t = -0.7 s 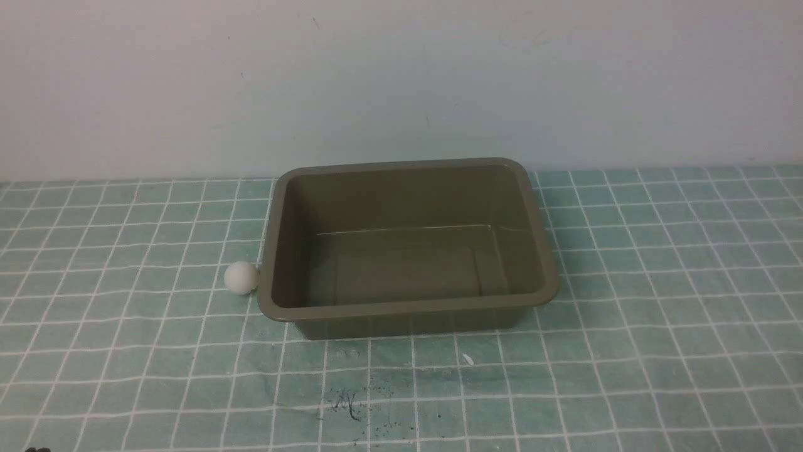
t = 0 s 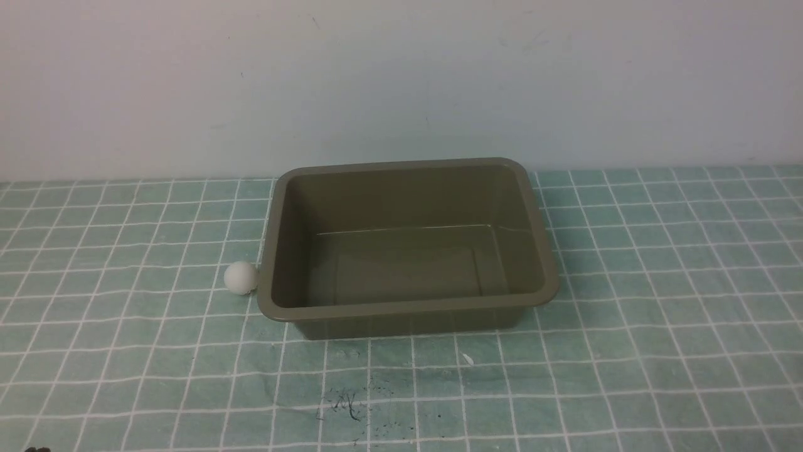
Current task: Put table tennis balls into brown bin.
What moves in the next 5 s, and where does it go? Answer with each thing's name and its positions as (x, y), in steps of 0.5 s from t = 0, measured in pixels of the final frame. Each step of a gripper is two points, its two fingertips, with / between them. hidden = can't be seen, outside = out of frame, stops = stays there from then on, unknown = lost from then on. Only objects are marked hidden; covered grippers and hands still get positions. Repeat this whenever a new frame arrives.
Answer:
white table tennis ball: (241, 277) (241, 277) (241, 277) (241, 277) (239, 277) (228, 276) (302, 280) (370, 285) (407, 288) (435, 286) (438, 281)
robot's left gripper: outside outside (131, 323)/(131, 323) (201, 280)/(201, 280) (213, 262)/(246, 262) (221, 273)/(248, 273) (273, 190)/(302, 192) (296, 160)/(324, 165) (155, 180)/(155, 180) (68, 193)/(68, 193) (10, 383)/(10, 383)

